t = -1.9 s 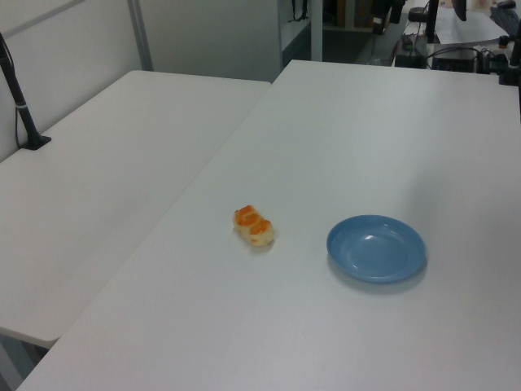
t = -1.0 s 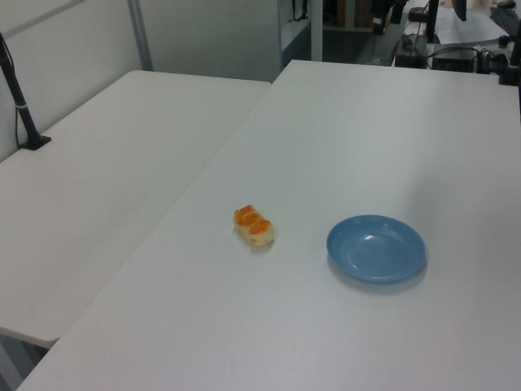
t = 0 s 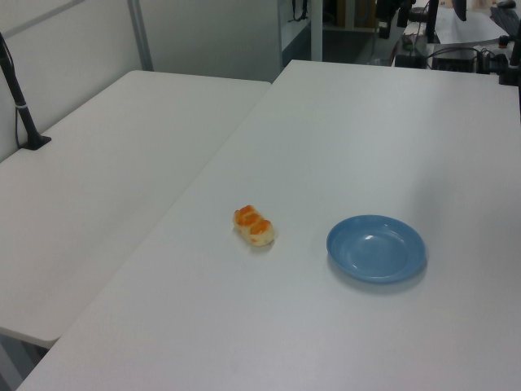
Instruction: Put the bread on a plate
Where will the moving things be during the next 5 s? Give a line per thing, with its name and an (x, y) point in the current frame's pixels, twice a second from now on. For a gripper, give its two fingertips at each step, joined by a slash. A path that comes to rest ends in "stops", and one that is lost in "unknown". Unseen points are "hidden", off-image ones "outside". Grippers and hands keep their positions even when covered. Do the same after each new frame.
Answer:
gripper: (402, 27)/(385, 38) (402, 28)/(385, 39) (403, 34)/(381, 44) (379, 66)/(351, 75) (346, 117)/(315, 127) (305, 168)/(270, 176) (275, 193)/(240, 200) (274, 210)/(240, 220) (277, 221)/(244, 233) (270, 230)/(251, 237) (263, 232)/(256, 235)

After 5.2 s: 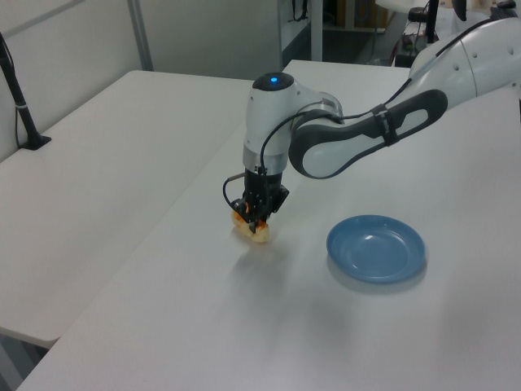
orange-topped bread roll: (251, 223) (262, 187) (320, 157) (359, 191) (371, 208) (378, 217) (384, 230) (386, 235) stops
gripper: (261, 228)/(254, 230) (271, 193)/(265, 196) (334, 158)/(330, 162) (374, 197)/(371, 203) (385, 208)/(382, 216) (390, 204)/(383, 222) (392, 195)/(380, 220) (389, 74)/(372, 95) (403, 19)/(388, 33) (405, 21)/(393, 35) (403, 34)/(390, 48)

